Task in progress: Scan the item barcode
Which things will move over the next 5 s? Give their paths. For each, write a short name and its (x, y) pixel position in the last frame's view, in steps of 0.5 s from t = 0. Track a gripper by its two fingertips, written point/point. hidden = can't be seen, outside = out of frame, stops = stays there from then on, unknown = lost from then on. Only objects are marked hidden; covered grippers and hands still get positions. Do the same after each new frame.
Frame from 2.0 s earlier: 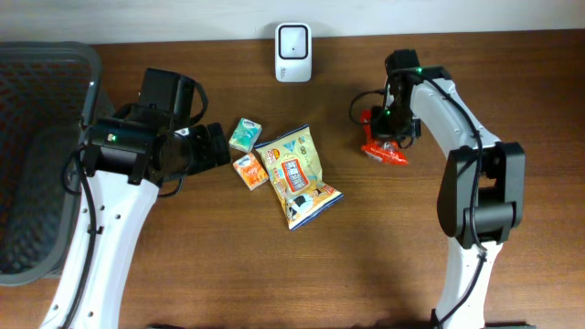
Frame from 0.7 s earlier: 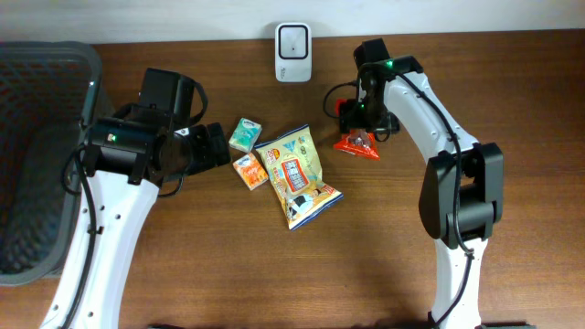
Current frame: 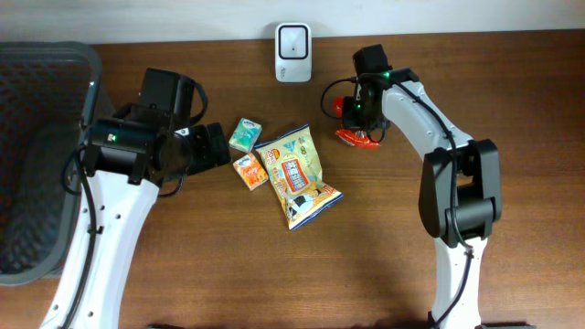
red snack packet: (355, 124) (322, 47) (301, 12) (296, 9) (338, 9) (531, 105) (560, 159) stops
large yellow snack bag: (297, 176) (297, 176) (297, 176) (297, 176) (297, 176) (297, 176) (297, 176) (297, 176) (297, 176) (297, 176) (286, 182)
robot's right gripper: (355, 124)/(355, 124) (340, 53)/(340, 53) (306, 19)/(306, 19) (304, 21)/(305, 21) (354, 9)/(354, 9) (542, 95)/(542, 95) (583, 134)/outside (538, 79)/(564, 107) (378, 108)/(404, 110) (302, 173)/(326, 169) (305, 180)/(305, 180)

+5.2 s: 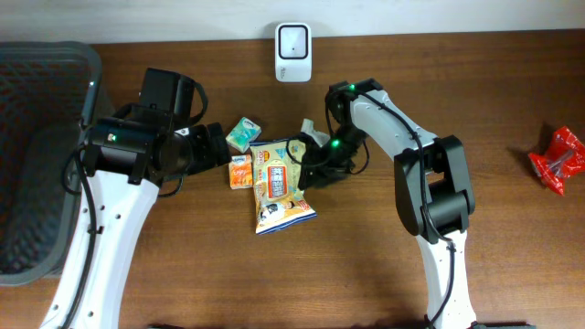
large yellow snack bag: (281, 186) (279, 186) (282, 185) (336, 166) (394, 149) (352, 159) (353, 157) (343, 176) (341, 186) (341, 186) (342, 173)
robot's right gripper: (300, 189)/(319, 189) (277, 196)/(306, 194) (287, 198)/(291, 199) (363, 153)/(363, 153) (401, 139)/(401, 139) (330, 162)/(348, 160) (360, 144)/(360, 144) (333, 172)/(333, 172) (345, 176)/(346, 176) (363, 205)/(365, 205) (376, 166)/(377, 166)

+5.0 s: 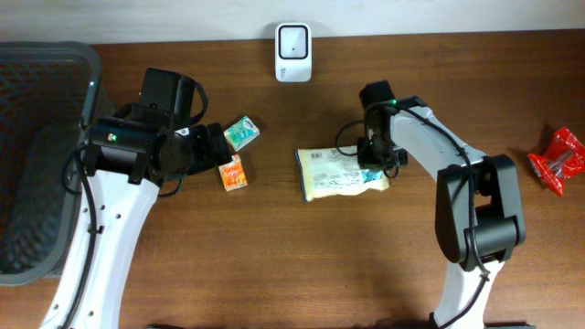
large yellow snack bag: (342, 173) (339, 173) (336, 174) (335, 174) (337, 175) (346, 180) (353, 186) (361, 190) (331, 174) (308, 168) (310, 166)
robot's right gripper: (376, 166)/(377, 166) (364, 162)/(365, 162) (317, 174)/(317, 174) (336, 161)/(336, 161) (371, 184)/(371, 184) (370, 178)/(379, 178) (384, 205)/(390, 205) (370, 193)/(385, 193) (310, 181)/(322, 181) (318, 166)/(332, 167) (328, 164)/(336, 164)

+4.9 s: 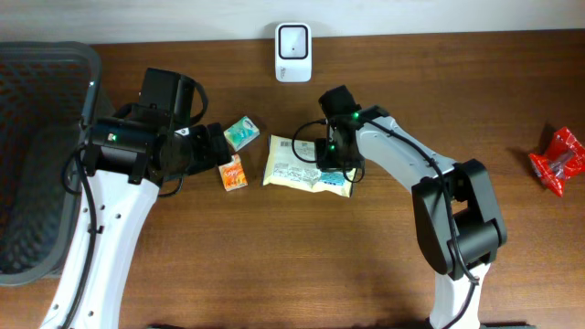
large yellow snack bag: (309, 166) (315, 164) (315, 166) (323, 169) (326, 171) (326, 171) (326, 171) (326, 171) (317, 175) (299, 162) (298, 165)
robot's left gripper: (168, 166)/(219, 149) (168, 166)/(219, 149) (168, 166)/(219, 149) (168, 166)/(219, 149) (183, 165)/(232, 148) (244, 180)/(287, 176) (276, 177)/(302, 176) (278, 185)/(296, 185) (274, 182)/(274, 182) (254, 160)/(261, 160) (284, 151)/(285, 151)
robot's right gripper: (325, 165)/(331, 165) (335, 129)/(378, 127) (333, 166)/(338, 165) (356, 171)/(392, 169) (417, 128)/(461, 136) (448, 126)/(490, 139) stops

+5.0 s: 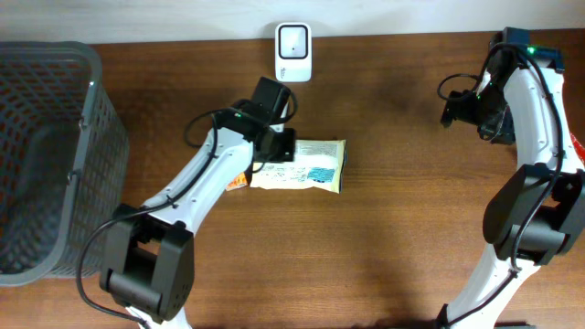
large yellow snack bag: (298, 165) (300, 166) (301, 167) (302, 167) (302, 167) (302, 167) (302, 167) (307, 164) (344, 149) (406, 132) (369, 141)
robot's left gripper: (284, 151)/(285, 151) (335, 183)/(335, 183) (348, 170)/(348, 170) (241, 146)/(276, 145) (204, 152)/(247, 148) (185, 156)/(227, 144) stops
robot's right gripper: (447, 125)/(490, 139) (447, 125)/(490, 139) (447, 125)/(490, 139) (447, 125)/(490, 139) (447, 125)/(490, 139) (427, 114)/(464, 131) (339, 151)/(371, 152) (338, 169)/(339, 169) (384, 115)/(384, 115) (424, 102)/(424, 102) (377, 115)/(377, 115)

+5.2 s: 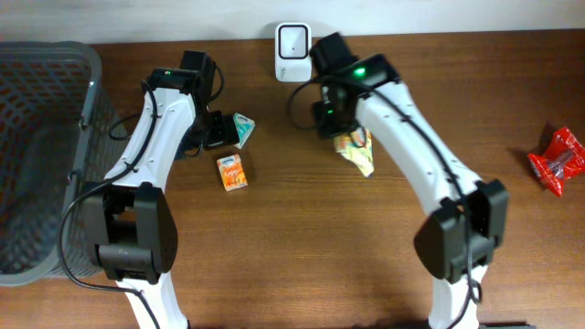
large yellow snack bag: (354, 145) (336, 158) (336, 158) (336, 158) (352, 182) (356, 187) (353, 158) (353, 151) (353, 151) (350, 145) (338, 140)
robot's right gripper: (330, 129)/(331, 128) (290, 129)/(327, 128) (327, 125)/(361, 138) (340, 143)/(370, 158) (358, 170)/(397, 179) (337, 208)/(365, 187) (327, 184)/(354, 157) (346, 143)/(377, 116) (353, 157)/(370, 125) (358, 145)/(359, 144) (334, 132)/(335, 132)

